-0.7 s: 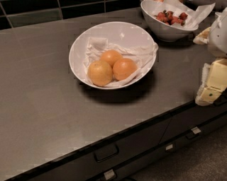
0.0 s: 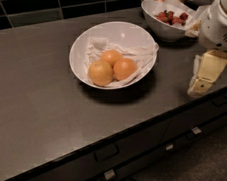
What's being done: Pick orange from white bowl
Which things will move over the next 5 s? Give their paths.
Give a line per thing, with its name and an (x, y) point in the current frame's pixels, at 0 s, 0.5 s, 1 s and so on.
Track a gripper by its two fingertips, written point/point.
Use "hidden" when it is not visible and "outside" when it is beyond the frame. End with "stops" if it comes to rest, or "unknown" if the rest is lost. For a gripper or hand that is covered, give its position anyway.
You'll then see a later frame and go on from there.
robot gripper with yellow fingers: (193, 94)/(187, 34) (177, 85)/(170, 27) (162, 76)/(154, 19) (146, 74)/(144, 22) (139, 75)/(139, 26) (135, 76)/(137, 30) (132, 78)/(134, 35) (131, 81)/(136, 42) (130, 83)/(136, 44) (129, 83)/(135, 44) (126, 80)/(131, 46)

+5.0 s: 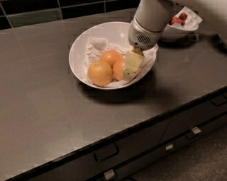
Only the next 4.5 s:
orange: (125, 70) (125, 70) (125, 70) (125, 69) (125, 69) (124, 69) (124, 69) (124, 68) (123, 65) (122, 61)
robot gripper with yellow fingers: (126, 80)/(131, 46) (124, 77)/(130, 49) (123, 78)/(129, 53) (121, 79)/(128, 56) (120, 81)/(127, 59) (119, 81)/(127, 60) (119, 81)/(127, 60) (119, 80)/(126, 59) (118, 76)/(125, 55) (117, 73)/(124, 51)

